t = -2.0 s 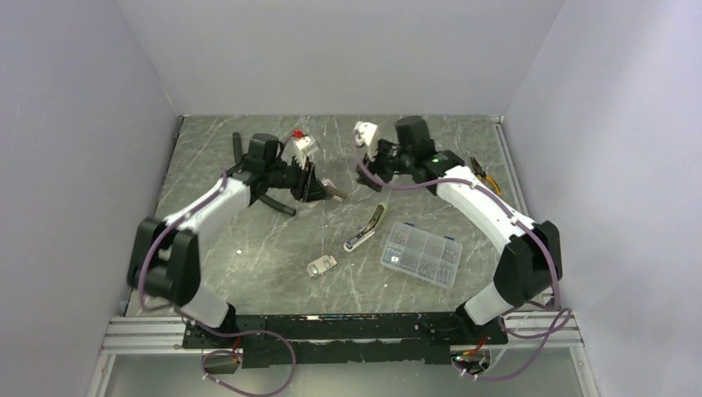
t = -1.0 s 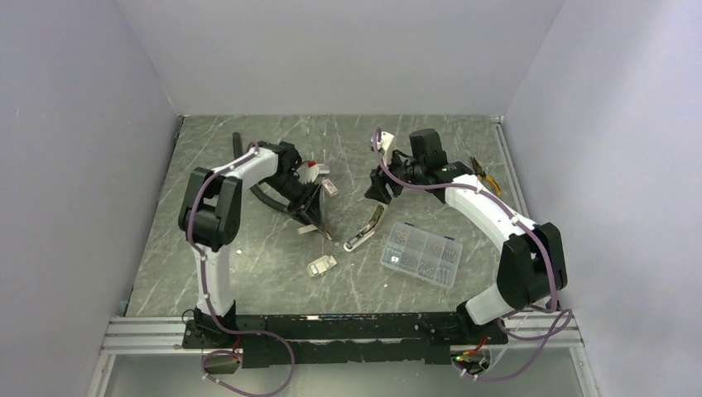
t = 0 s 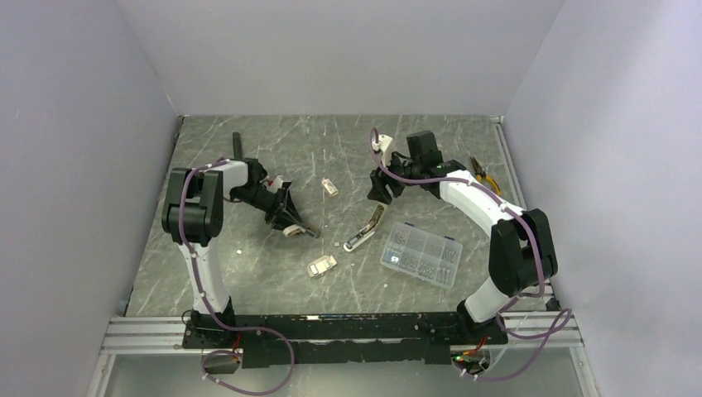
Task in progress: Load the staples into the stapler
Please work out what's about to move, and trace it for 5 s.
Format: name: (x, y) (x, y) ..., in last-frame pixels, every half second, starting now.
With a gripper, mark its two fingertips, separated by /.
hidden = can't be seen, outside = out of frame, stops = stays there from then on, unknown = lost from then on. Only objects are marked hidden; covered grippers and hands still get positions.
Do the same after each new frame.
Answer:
robot's left gripper: (301, 231)/(305, 226) (298, 238)/(307, 227) (295, 235)/(306, 222) (277, 208)/(291, 202) (248, 196)/(263, 190) (247, 196)/(262, 191) (248, 196)/(262, 191) (250, 196)/(263, 193) (266, 193)/(272, 207) (296, 205)/(291, 224) (298, 224)/(296, 231)
robot's right gripper: (368, 196)/(377, 183) (368, 197)/(377, 184) (368, 199)/(376, 186) (344, 216)/(347, 199) (336, 252)/(335, 235) (337, 251)/(337, 236) (336, 246)/(336, 238) (336, 244)/(336, 240) (334, 228)/(335, 224) (336, 226)/(336, 222) (339, 223)/(339, 219)

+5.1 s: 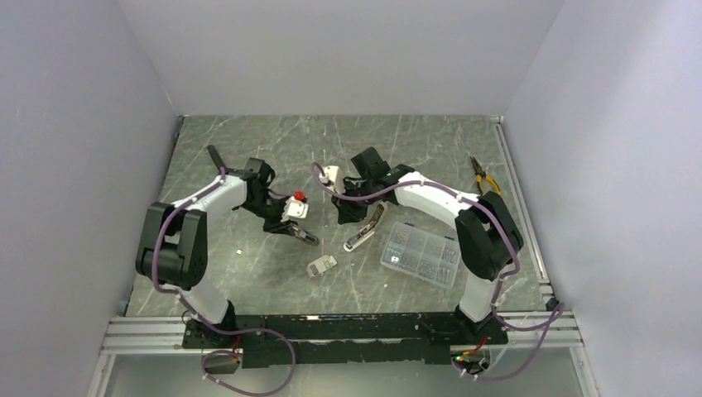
robot's left gripper: (297, 227)/(296, 234) (303, 240)/(303, 246) (302, 235)/(303, 241) (295, 238)/(300, 252) (281, 217)/(293, 237) (246, 200)/(266, 209) (220, 195)/(243, 198) stops
robot's right gripper: (339, 222)/(340, 218) (341, 223)/(342, 219) (341, 223)/(342, 219) (341, 225)/(341, 222) (330, 227)/(330, 223) (314, 241)/(313, 237) (313, 243)/(313, 240) stops

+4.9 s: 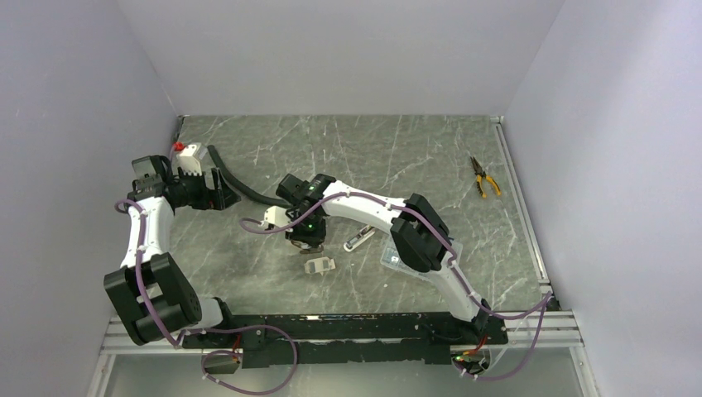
robot's right gripper: (315, 247)/(315, 243) (315, 247)/(315, 243) (315, 248)/(315, 244) (315, 248)/(315, 244) (315, 248)/(315, 245) (315, 248)/(315, 245) (315, 249)/(315, 245) (315, 249)/(315, 245) (315, 251)/(316, 244) (315, 253)/(316, 241) (311, 241)/(314, 225)

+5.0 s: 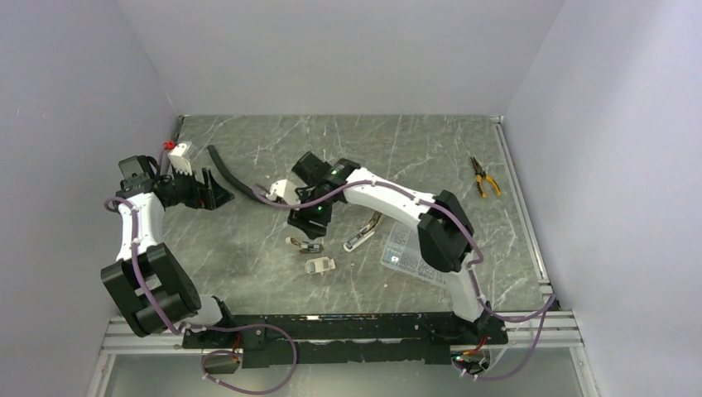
robot's left gripper: (213, 190)/(233, 195) (260, 204)/(266, 222) (287, 226)/(286, 248) (291, 231)/(291, 249) (292, 233)/(293, 250) (292, 234)/(293, 250) (292, 235)/(293, 250) (290, 232)/(292, 252) (290, 233)/(292, 251) (290, 240)/(290, 248) (292, 241)/(293, 248)
robot's right gripper: (311, 238)/(314, 222) (338, 227)/(342, 213) (333, 223)/(336, 211) (325, 234)/(329, 227) (320, 248)/(324, 243) (319, 248)/(323, 244) (319, 248)/(321, 244) stops

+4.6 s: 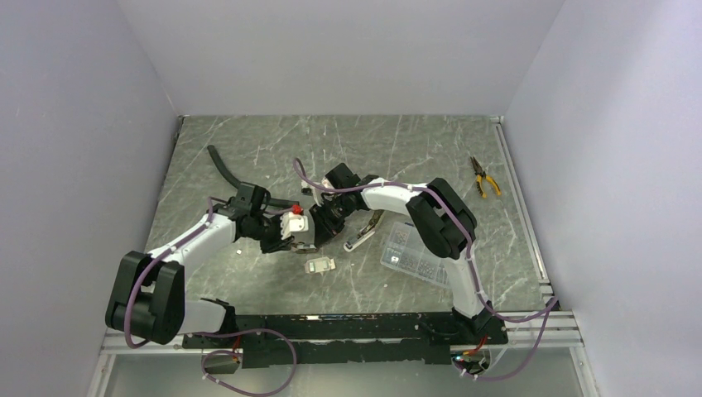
small beige stapler: (302, 246) (303, 246) (305, 244) (306, 243) (308, 242) (307, 243) (305, 243) (305, 242) (307, 239) (314, 231) (319, 228)
robot's left gripper: (290, 241)/(291, 248) (294, 241)/(295, 248) (308, 242)/(308, 248) (309, 242)/(310, 249) (309, 237)/(312, 252) (300, 237)/(304, 260) (296, 234)/(301, 254) (301, 239)/(302, 247) (303, 236)/(304, 244) (309, 228)/(310, 237) (311, 225)/(312, 233)
robot's right gripper: (315, 246)/(317, 244) (314, 246)/(316, 244) (314, 246)/(316, 245) (316, 243)/(319, 239) (321, 235)/(324, 231) (323, 231)/(325, 228) (325, 232)/(327, 228) (326, 229)/(329, 225) (319, 225)/(327, 218) (316, 232)/(322, 227) (315, 238)/(317, 236)

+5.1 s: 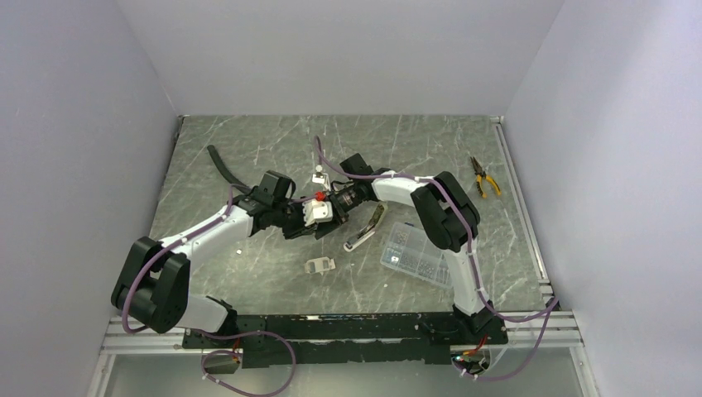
small beige stapler: (320, 227) (320, 227) (318, 226) (317, 227) (317, 227) hidden hidden hidden (292, 225) (291, 229) (290, 232)
robot's left gripper: (311, 224)/(312, 232) (311, 232)/(311, 241) (306, 218)/(307, 227) (306, 220)/(306, 229) (307, 219)/(307, 228) (307, 219)/(308, 228) (309, 222)/(309, 231) (310, 223)/(309, 232) (294, 224)/(294, 233) (286, 229)/(286, 237) (284, 225)/(286, 242)
robot's right gripper: (315, 237)/(317, 236) (315, 247)/(316, 245) (308, 233)/(311, 231) (309, 236)/(311, 234) (310, 235)/(312, 232) (308, 235)/(311, 232) (313, 237)/(314, 236) (313, 239)/(316, 233) (326, 215)/(332, 205) (350, 187)/(367, 167) (370, 203)/(388, 185)

